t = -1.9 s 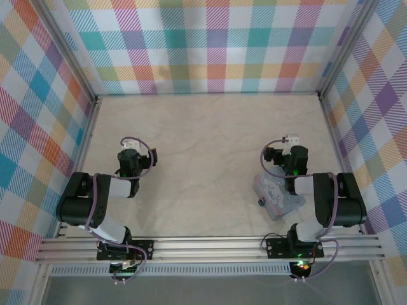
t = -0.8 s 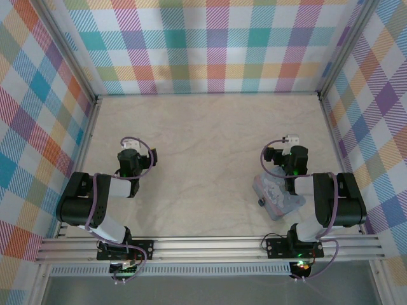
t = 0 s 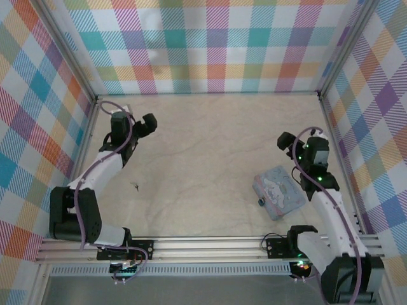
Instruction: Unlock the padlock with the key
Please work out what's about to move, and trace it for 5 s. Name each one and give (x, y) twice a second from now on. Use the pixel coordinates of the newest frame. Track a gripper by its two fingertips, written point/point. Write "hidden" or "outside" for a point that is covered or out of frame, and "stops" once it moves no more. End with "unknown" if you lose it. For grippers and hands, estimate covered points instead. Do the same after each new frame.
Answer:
light blue cartoon tin box: (279, 193) (279, 193) (279, 193) (272, 183) (260, 174) (243, 166) (226, 159) (223, 155) (217, 152) stops
small blue padlock: (261, 202) (261, 202) (261, 202) (257, 194) (249, 186) (236, 180) (223, 175) (222, 172) (218, 168) stops
robot's left gripper: (131, 127)/(150, 119) (166, 150)/(182, 142) (183, 152)/(202, 150) (184, 151)/(203, 150) (192, 149)/(209, 148) (205, 151)/(219, 150) (202, 157)/(213, 155) (203, 156)/(209, 155) (194, 152)/(201, 151) (185, 151)/(199, 148) (156, 154)/(177, 148)
robot's right gripper: (285, 136)/(304, 148) (290, 168)/(306, 188) (287, 191)/(303, 212) (275, 184)/(288, 203) (260, 167)/(276, 180) (235, 156)/(252, 164) (234, 156)/(251, 162) (236, 155)/(244, 159) (228, 147)/(236, 150) (226, 146)/(237, 151) (234, 142)/(248, 147)

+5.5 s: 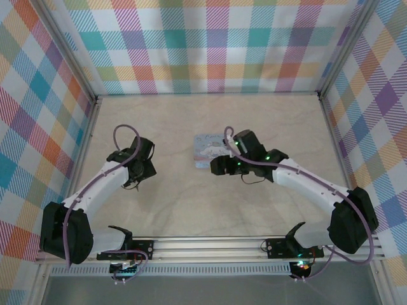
small silver keys on a ring: (135, 186) (135, 186) (135, 186) hidden hidden hidden (179, 139) (191, 136) (199, 134) stops
robot's left gripper: (130, 179)/(147, 171) (129, 186)/(140, 181) (130, 187)/(139, 183) (134, 186)/(137, 184) (138, 182)/(138, 182) (154, 154)/(154, 154) (179, 136)/(179, 136) (195, 133)/(195, 133) (200, 135)/(200, 135) stops
robot's right gripper: (212, 167)/(224, 166) (196, 182)/(207, 178) (196, 181)/(208, 177) (198, 179)/(210, 174) (202, 178)/(215, 173) (211, 171)/(224, 167) (217, 157)/(230, 156) (215, 144)/(224, 144) (213, 142)/(219, 142) (202, 140)/(208, 137) (199, 138)/(205, 134)

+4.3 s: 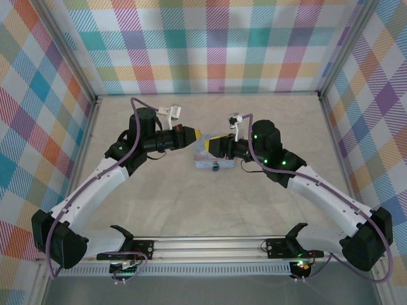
small silver keys on a ring: (201, 135) (200, 135) (200, 135) (199, 135) (197, 137) (196, 139) (194, 139) (194, 140) (197, 144) (200, 148) (202, 150)
robot's left gripper: (200, 135)/(200, 135) (199, 134)/(199, 134) (199, 134)/(199, 134) (198, 133)/(198, 133) (196, 138)/(196, 138) (196, 137)/(196, 137) (194, 136)/(194, 135) (188, 136)/(196, 130) (180, 138)/(191, 133) (187, 142)/(195, 142) (192, 141)/(194, 144)
robot's right gripper: (206, 142)/(212, 140) (199, 138)/(206, 134) (199, 139)/(204, 135) (201, 145)/(207, 141) (198, 144)/(204, 139) (195, 142)/(199, 138) (195, 139)/(195, 139) (195, 140)/(195, 140) (203, 141)/(203, 141) (206, 152)/(206, 152) (206, 150)/(206, 150)

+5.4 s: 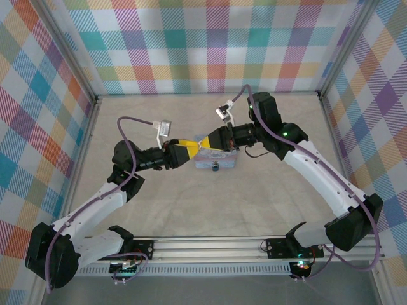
small silver keys on a ring: (200, 144) (199, 141) (197, 140) (198, 140) (201, 141) (203, 147) (204, 156) (207, 161) (210, 166) (212, 169) (212, 169)
robot's left gripper: (199, 145)/(198, 149) (200, 147)/(199, 153) (200, 143)/(199, 151) (200, 146)/(200, 151) (200, 149)/(200, 149) (198, 143)/(198, 143) (199, 160)/(199, 160) (205, 166)/(206, 166) stops
robot's right gripper: (203, 144)/(203, 144) (202, 141)/(202, 141) (200, 141)/(200, 141) (200, 138)/(200, 138) (203, 139)/(203, 139) (216, 147)/(218, 148) (226, 158)/(232, 157) (217, 156)/(221, 154) (213, 165)/(215, 162) (212, 167)/(213, 165) (213, 168)/(213, 168)

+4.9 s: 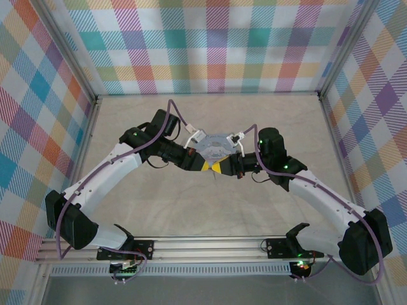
small silver keys on a ring: (212, 171) (213, 162) (220, 152) (218, 151) (217, 151) (217, 150) (220, 150) hidden hidden hidden hidden
robot's left gripper: (208, 168)/(208, 168) (200, 152)/(205, 153) (189, 142)/(201, 142) (202, 142)/(208, 143) (214, 150)/(216, 152) (215, 151)/(215, 151) (195, 145)/(211, 146) (177, 148)/(196, 144) (185, 142)/(200, 136) (194, 141)/(205, 136) (187, 145)/(204, 138)
robot's right gripper: (213, 168)/(213, 168) (217, 161)/(217, 161) (224, 151)/(225, 151) (223, 149)/(223, 149) (220, 151)/(220, 151) (220, 151)/(220, 151) (231, 146)/(231, 146) (253, 143)/(253, 143) (249, 143)/(249, 143) (239, 148)/(239, 148) (238, 154)/(238, 154)

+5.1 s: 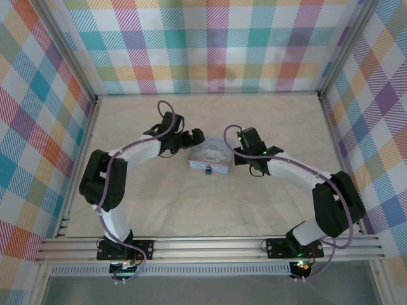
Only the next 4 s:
robot's left gripper: (183, 146)/(201, 138) (179, 156)/(196, 151) (187, 166)/(202, 166) (194, 170)/(210, 174) (201, 171)/(217, 176) (205, 170)/(220, 176) (202, 168)/(219, 174) (210, 170)/(224, 176) (214, 171)/(225, 176)
robot's right gripper: (241, 152)/(241, 152) (238, 129)/(238, 129) (229, 121)/(229, 121) (228, 125)/(228, 125) (232, 128)/(232, 128) (232, 131)/(232, 131) (232, 132)/(233, 132) stops

